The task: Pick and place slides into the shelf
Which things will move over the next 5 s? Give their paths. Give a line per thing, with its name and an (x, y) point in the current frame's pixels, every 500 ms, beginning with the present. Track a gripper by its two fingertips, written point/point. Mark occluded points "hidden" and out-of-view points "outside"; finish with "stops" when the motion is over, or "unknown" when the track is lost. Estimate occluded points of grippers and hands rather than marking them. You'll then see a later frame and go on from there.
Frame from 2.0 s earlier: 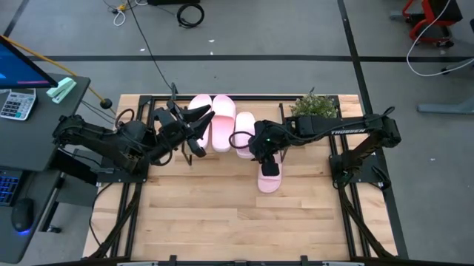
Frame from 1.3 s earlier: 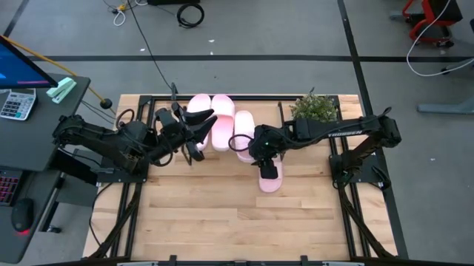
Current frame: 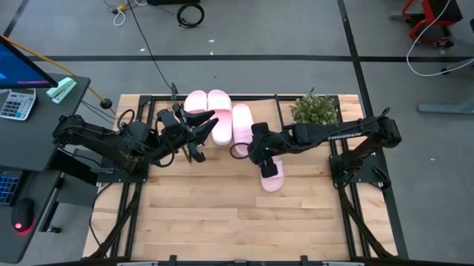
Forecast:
robot's right gripper: (251, 159)/(248, 147) (251, 157)/(248, 143) (252, 155)/(250, 141) (262, 151)/(260, 137) (279, 169)/(279, 156) (278, 182)/(280, 170) (277, 181)/(277, 169) (274, 184)/(274, 172) (271, 183)/(271, 172) (269, 175)/(270, 170) (271, 176)/(271, 176)

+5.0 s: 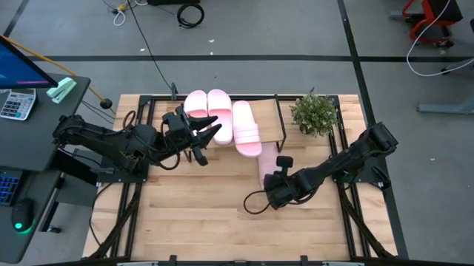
pink slide with ribbed strap: (270, 166) (280, 179) (295, 178) (296, 168) (292, 149) (290, 125) (285, 119) (279, 114) (275, 115) (272, 119) (271, 121)
robot's right gripper: (271, 176)/(271, 176) (279, 181)/(279, 181) (300, 179)/(300, 179) (300, 163)/(300, 163) (298, 152)/(298, 152) (296, 123)/(296, 123) (286, 104)/(286, 104) (276, 106)/(276, 106) (275, 107)/(275, 107) (274, 113)/(274, 113) (272, 120)/(272, 120)

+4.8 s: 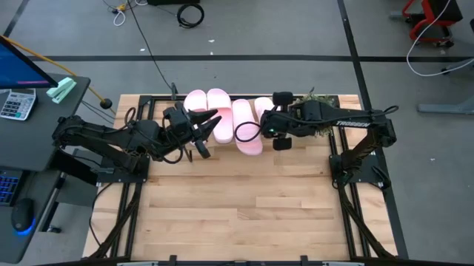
robot's right gripper: (273, 118)/(273, 118) (275, 129)/(275, 129) (274, 133)/(274, 133) (270, 128)/(270, 128) (271, 130)/(271, 128) (275, 133)/(274, 128) (273, 130)/(272, 123) (272, 138)/(270, 130) (276, 151)/(273, 140) (275, 151)/(272, 139) (277, 144)/(275, 136)

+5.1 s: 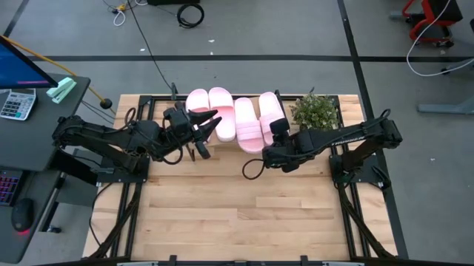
robot's left gripper: (218, 111)/(222, 117) (218, 111)/(222, 117) (218, 111)/(222, 117) (218, 112)/(222, 118) (218, 114)/(222, 120) (218, 113)/(222, 119) (220, 117)/(223, 123) (223, 138)/(225, 144) (228, 156)/(228, 158) (231, 156)/(231, 156) (233, 148)/(233, 148)
robot's right gripper: (277, 143)/(276, 137) (272, 142)/(272, 140) (269, 143)/(269, 142) (271, 146)/(271, 140) (273, 149)/(272, 140) (277, 148)/(276, 137) (265, 161)/(263, 151) (262, 172)/(262, 171) (267, 167)/(267, 167) (289, 153)/(289, 153) (300, 157)/(300, 157)

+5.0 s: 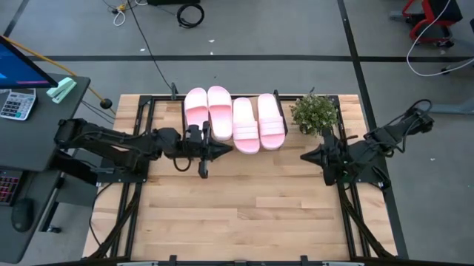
robot's left gripper: (233, 148)/(233, 148) (216, 135)/(216, 135) (176, 123)/(176, 123) (165, 122)/(165, 122) (165, 125)/(165, 125) (168, 127)/(168, 127) (174, 136)/(174, 136) (185, 150)/(185, 150) (187, 155)/(187, 155) stops

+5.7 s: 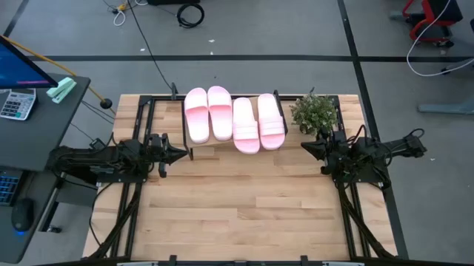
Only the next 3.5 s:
robot's right gripper: (301, 145)/(301, 145) (302, 145)/(302, 145) (300, 149)/(300, 149) (298, 155)/(298, 155) (297, 158)/(297, 158) stops

